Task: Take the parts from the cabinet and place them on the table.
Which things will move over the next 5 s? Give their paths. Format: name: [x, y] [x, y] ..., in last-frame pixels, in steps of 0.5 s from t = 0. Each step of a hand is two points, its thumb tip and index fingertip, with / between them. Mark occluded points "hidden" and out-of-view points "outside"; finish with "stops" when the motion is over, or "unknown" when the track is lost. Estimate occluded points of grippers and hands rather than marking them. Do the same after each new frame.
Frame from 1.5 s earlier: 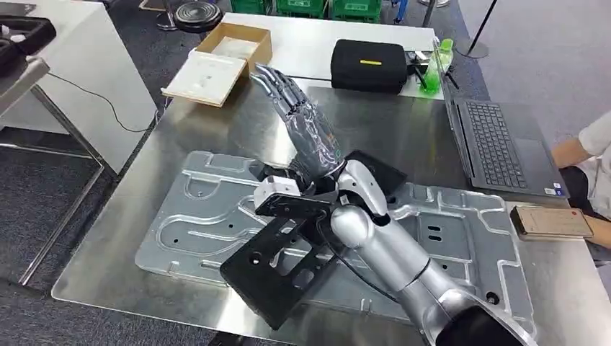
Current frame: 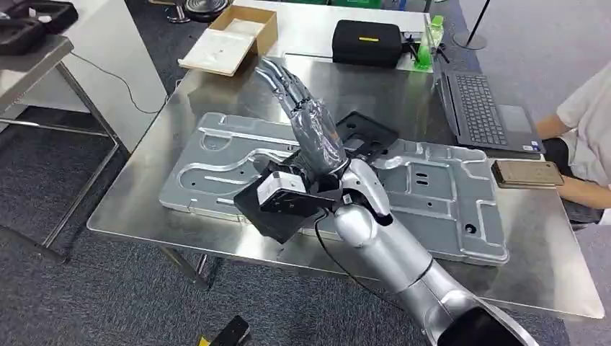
right robot hand: [259, 164]/[256, 70] [257, 167]/[255, 71] [256, 169]/[254, 73] [256, 171]/[253, 76] [254, 171]/[251, 75] [251, 172]/[247, 74] [255, 180]/[251, 85] [265, 186]/[266, 92] [281, 197]/[286, 112] [297, 208]/[306, 135] [314, 219]/[326, 159]

